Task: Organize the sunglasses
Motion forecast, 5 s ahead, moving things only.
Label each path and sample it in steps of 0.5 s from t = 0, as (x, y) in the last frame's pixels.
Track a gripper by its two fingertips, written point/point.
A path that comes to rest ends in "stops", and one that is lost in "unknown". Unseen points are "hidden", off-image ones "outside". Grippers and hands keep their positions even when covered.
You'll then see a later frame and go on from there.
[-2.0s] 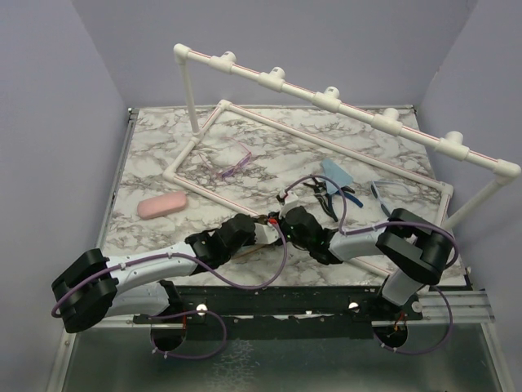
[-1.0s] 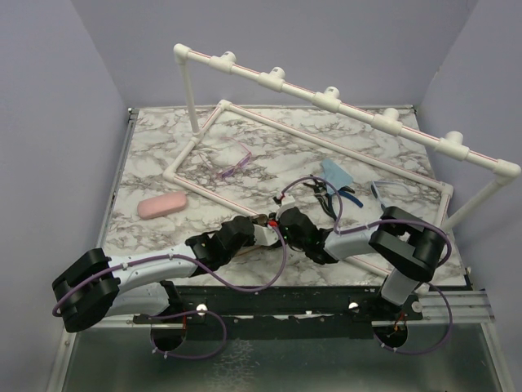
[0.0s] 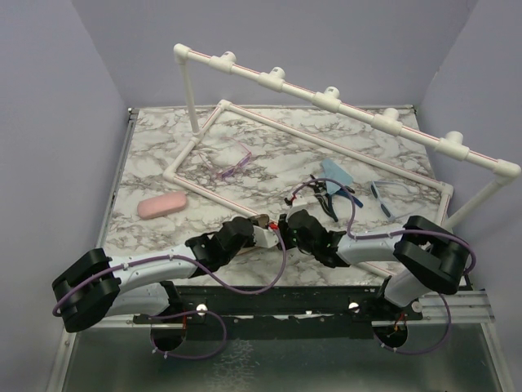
robot's left gripper: (241, 219)/(241, 219) (241, 221)/(241, 221) (242, 221)/(242, 221) (245, 223)/(245, 223) (247, 224)/(247, 224) (248, 224)/(248, 224) (248, 221)/(249, 228) (255, 239)/(255, 240) (243, 251)/(243, 251) (241, 250)/(241, 250) (256, 244)/(256, 245)
robot's right gripper: (271, 235)/(271, 235) (268, 236)/(269, 236) (270, 235)/(275, 233) (278, 225)/(291, 215) (266, 227)/(272, 215) (266, 223)/(267, 221) (269, 228)/(270, 227) (268, 226)/(269, 225) (269, 227)/(269, 226) (269, 227)/(269, 225) (264, 220)/(264, 219)

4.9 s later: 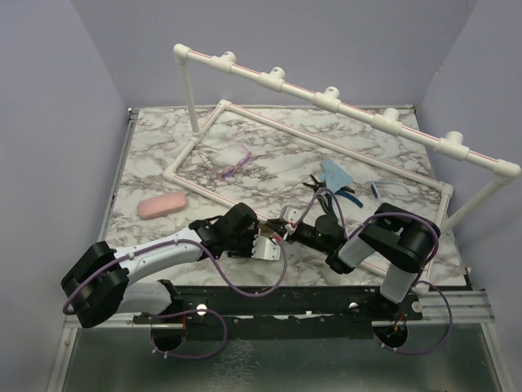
robot's left gripper: (250, 245)/(250, 245) (261, 240)/(261, 241) (262, 239)/(262, 239) (261, 241)/(261, 241) (261, 247)/(261, 247) (262, 235)/(262, 240) (239, 225)/(240, 233) (229, 223)/(232, 235) (228, 224)/(232, 239) (227, 214)/(236, 241) (214, 168)/(230, 191)
robot's right gripper: (265, 222)/(266, 221) (263, 220)/(264, 219) (264, 220)/(264, 219) (263, 221)/(264, 220) (263, 222)/(264, 221) (264, 222)/(265, 221) (267, 221)/(267, 219) (266, 223)/(268, 219) (263, 222)/(265, 216) (258, 215)/(268, 195) (278, 206)/(299, 186)

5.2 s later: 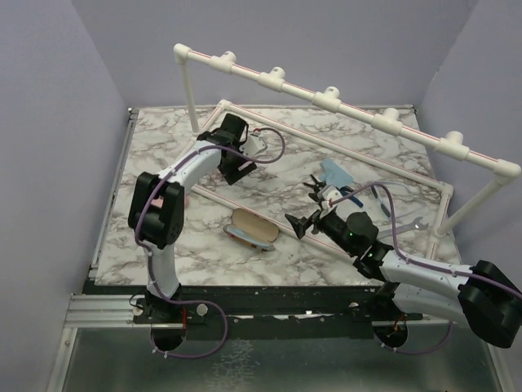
pink sunglasses with purple lenses: hidden hidden hidden (231, 178) (239, 217) (245, 225) (246, 227) (247, 228) (248, 225) (248, 219) (246, 210)
robot's left gripper: (219, 161)/(231, 180) (221, 166)/(227, 177) (222, 176)/(222, 176) (210, 187)/(210, 187) (226, 216)/(226, 216) (231, 213)/(231, 213) (236, 214)/(236, 214) (237, 213)/(237, 213) (239, 214)/(239, 214) (236, 205)/(236, 205) (231, 205)/(231, 205)
robot's right gripper: (286, 214)/(307, 194) (289, 217)/(311, 197) (290, 219)/(311, 199) (294, 213)/(316, 191) (274, 226)/(274, 217) (252, 224)/(251, 220) (241, 221)/(240, 218) (267, 193)/(267, 191) (230, 173)/(230, 171) (245, 214)/(245, 213) (273, 220)/(283, 184)

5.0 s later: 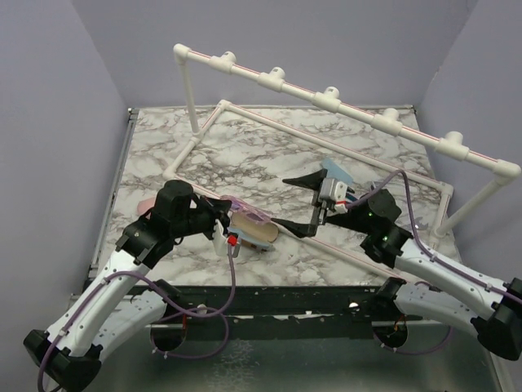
pink sunglasses with purple lenses: (245, 210) (247, 209) (249, 210) (249, 210) (249, 210) (249, 210) (250, 210) (253, 214) (258, 221) (262, 220) (266, 216)
robot's left gripper: (231, 204)/(231, 204) (231, 206)/(231, 206) (233, 207)/(233, 207) (233, 207)/(233, 207) (233, 208)/(233, 208) (233, 209)/(233, 210) (234, 206)/(232, 217) (237, 203)/(234, 218) (239, 194)/(237, 221) (223, 186)/(238, 209) (214, 181)/(228, 193)
robot's right gripper: (272, 217)/(281, 181) (267, 230)/(273, 198) (254, 222)/(257, 201) (252, 220)/(254, 206) (253, 217)/(254, 207) (253, 216)/(255, 208) (255, 216)/(257, 209) (257, 221)/(259, 215) (260, 225)/(263, 221) (262, 233)/(265, 231) (268, 225)/(270, 224)

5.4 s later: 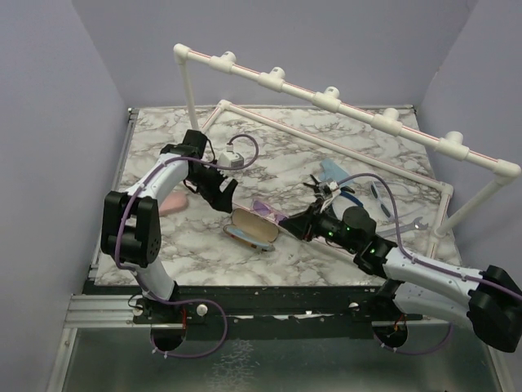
pink sunglasses with purple lenses: (270, 212) (268, 218) (266, 223) (262, 228) (260, 230) (260, 234) (257, 238) (253, 236) (252, 235) stops
brown glasses case with tan lining: (252, 229) (253, 230) (254, 231) (257, 230) (263, 222) (260, 230) (258, 233) stops
robot's left gripper: (221, 197)/(231, 210) (238, 208)/(244, 222) (242, 211)/(243, 213) (242, 210)/(242, 210) (244, 205)/(244, 205) (240, 213)/(240, 213) (240, 217)/(240, 217) (237, 215)/(237, 215) stops
robot's right gripper: (280, 221)/(282, 220) (286, 230)/(288, 229) (283, 234)/(285, 233) (274, 231)/(276, 229) (273, 234)/(274, 232) (275, 238)/(277, 237) (265, 238)/(267, 237) (267, 241)/(269, 240) (263, 239)/(265, 239) (259, 238)/(261, 238) (255, 237)/(260, 235)

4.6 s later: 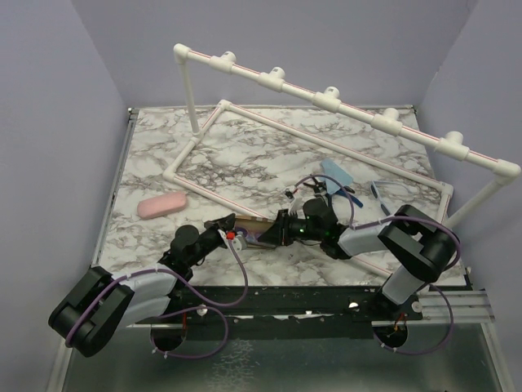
robot's right gripper: (259, 239)/(261, 238) (254, 237)/(261, 235) (257, 241)/(267, 238) (252, 243)/(268, 237) (252, 242)/(272, 233) (252, 239)/(275, 226) (255, 237)/(278, 225) (265, 240)/(283, 232) (264, 235)/(274, 231) (265, 238)/(275, 233) (263, 237)/(276, 228)

